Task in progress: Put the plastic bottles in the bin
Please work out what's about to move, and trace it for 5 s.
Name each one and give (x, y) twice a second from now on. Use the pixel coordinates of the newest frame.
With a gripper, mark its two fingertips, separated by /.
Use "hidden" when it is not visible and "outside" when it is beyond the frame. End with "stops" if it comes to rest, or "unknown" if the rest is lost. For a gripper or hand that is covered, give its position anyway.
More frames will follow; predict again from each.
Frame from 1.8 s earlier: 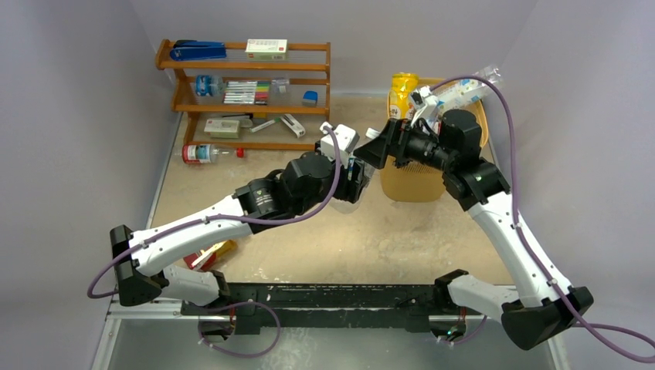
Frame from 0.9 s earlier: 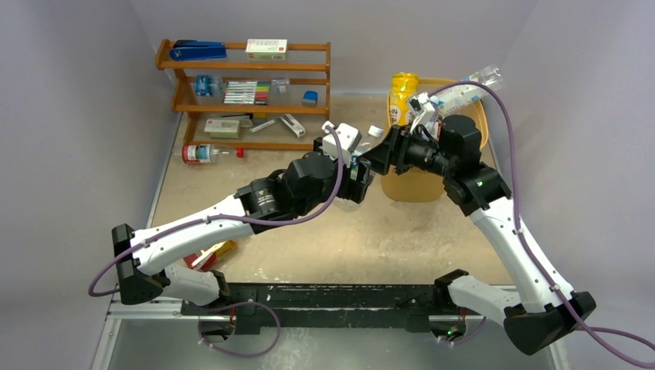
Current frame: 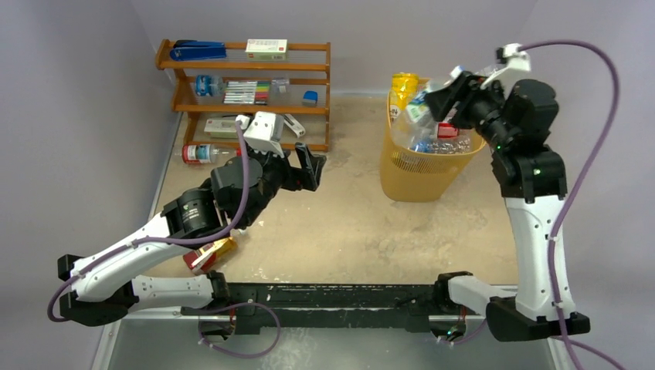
clear bottle with white cap: (425, 110) (452, 115) (456, 123) stops
robot's left gripper: (291, 149)/(324, 156) (283, 152)/(316, 159) (283, 153)/(317, 160) (284, 154)/(318, 160) (282, 154)/(317, 159) (269, 156)/(307, 154) (251, 165)/(286, 156) (240, 181)/(269, 167) (243, 194)/(274, 186) (236, 214)/(267, 213) (232, 227)/(262, 227)
robot's right gripper: (427, 95)/(450, 97) (466, 91)/(488, 98) (466, 100)/(486, 107) (459, 106)/(485, 116) (469, 97)/(497, 107) (443, 91)/(468, 91) (373, 124)/(390, 112) (365, 146)/(381, 134) (365, 158)/(381, 143) (366, 179)/(379, 163) (369, 184)/(382, 166)

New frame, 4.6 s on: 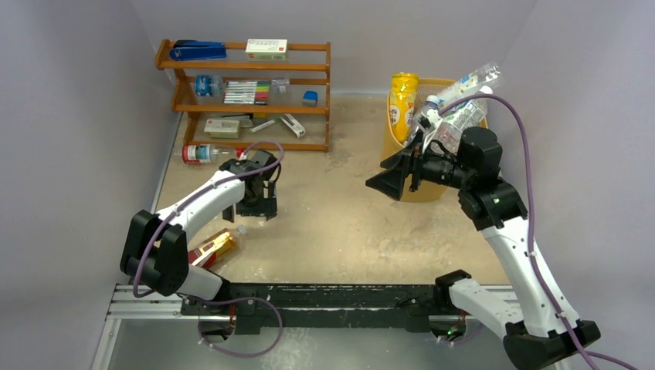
robot's left gripper: (234, 220)/(265, 218) (233, 228)/(261, 229) (232, 225)/(259, 226) (232, 182)/(262, 170) (231, 174)/(257, 157) (238, 167)/(261, 154) (238, 168)/(256, 158) (236, 173)/(255, 163) (238, 174)/(258, 164) stops
robot's right gripper: (367, 180)/(380, 163) (369, 185)/(382, 166) (368, 187)/(382, 169) (355, 195)/(366, 181) (295, 218)/(308, 202) (245, 239)/(251, 215) (238, 239)/(242, 214) (236, 239)/(236, 218) (236, 238)/(236, 222) (250, 244)/(250, 233) (241, 241)/(240, 220)

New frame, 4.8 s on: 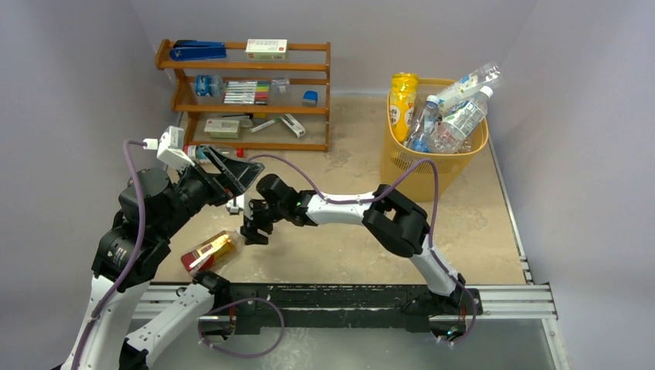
amber bottle with red and gold label: (213, 250) (212, 250) (211, 251) (204, 251) (207, 246) (224, 244) (274, 201) (330, 112) (384, 62) (420, 67) (407, 91)
robot's left gripper: (242, 174)/(262, 164) (242, 174)/(263, 164) (243, 173)/(264, 164) (243, 174)/(265, 165) (243, 174)/(265, 165) (242, 174)/(264, 165) (251, 163)/(273, 153) (257, 162)/(278, 152) (258, 162)/(279, 153) stops
robot's right gripper: (245, 244)/(245, 223) (240, 235)/(239, 215) (241, 239)/(238, 219) (232, 244)/(230, 229) (238, 245)/(237, 235) (256, 246)/(256, 236) (302, 218)/(305, 209) (349, 150)/(357, 143) (393, 106)/(404, 102) (422, 108)/(433, 107) (411, 126)/(420, 127)

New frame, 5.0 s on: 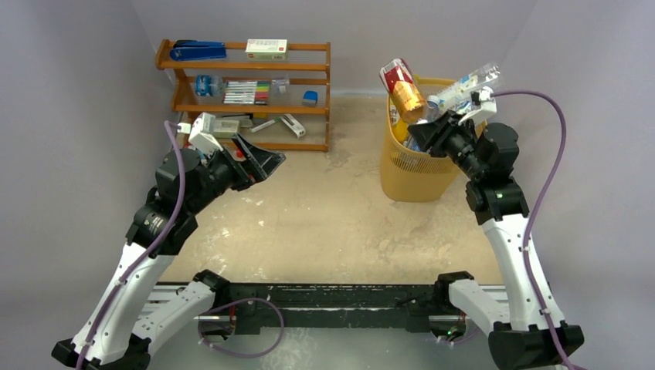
amber bottle with red and gold label: (405, 93) (413, 96) (430, 94) (431, 97) (426, 101) (422, 104) stops
robot's left gripper: (262, 164)/(283, 155) (261, 165)/(282, 156) (264, 166)/(284, 158) (264, 166)/(284, 158) (265, 168)/(285, 159) (266, 168)/(286, 159) (268, 170)/(291, 159) (256, 169)/(281, 152) (228, 164)/(247, 141) (208, 169)/(220, 143) (206, 170)/(214, 144)
robot's right gripper: (411, 126)/(420, 127) (420, 127)/(428, 129) (437, 127)/(445, 131) (426, 132)/(433, 136) (414, 129)/(426, 135) (409, 126)/(422, 131) (415, 121)/(432, 124) (390, 137)/(408, 127) (391, 158)/(404, 133) (391, 168)/(402, 141) (389, 170)/(400, 144)

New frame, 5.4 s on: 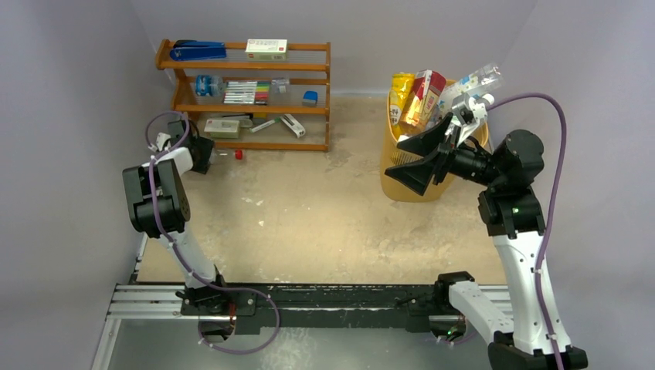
clear bottle with red cap and label: (208, 154) (221, 155) (247, 144) (274, 130) (315, 132) (355, 138) (371, 139) (388, 130) (439, 85) (452, 80) (448, 87)
robot's left gripper: (208, 164)/(212, 148) (219, 160)/(224, 144) (242, 152)/(251, 137) (270, 138)/(281, 126) (314, 145)/(328, 137) (354, 154)/(371, 150) (365, 155)/(387, 152) (317, 100)/(344, 92) (311, 122)/(338, 115) stops
robot's right gripper: (387, 168)/(398, 143) (385, 144)/(397, 123) (330, 121)/(345, 98) (320, 160)/(337, 146) (334, 176)/(351, 162) (349, 189)/(366, 178) (365, 193)/(373, 190) (375, 182)/(384, 178) (405, 132)/(417, 132) (422, 120)/(432, 123) (427, 125)/(436, 128)

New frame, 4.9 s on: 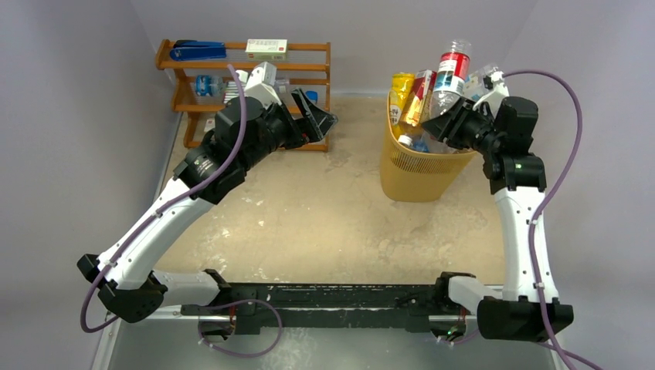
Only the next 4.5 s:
clear bottle with red cap and label: (447, 87) (448, 89) (450, 94) (451, 99) (452, 103) stops
robot's left gripper: (309, 124)/(335, 117) (309, 124)/(336, 117) (310, 124)/(337, 118) (310, 125)/(337, 118) (310, 125)/(337, 118) (310, 125)/(337, 118) (310, 125)/(338, 118) (310, 125)/(338, 118) (313, 132)/(342, 126) (299, 146)/(329, 142)
robot's right gripper: (425, 123)/(434, 126) (426, 125)/(434, 128) (419, 128)/(430, 132) (426, 128)/(439, 133) (423, 136)/(440, 141) (421, 143)/(440, 148) (422, 148)/(443, 151) (428, 157)/(454, 159) (437, 177)/(468, 183) (437, 176)/(463, 187)

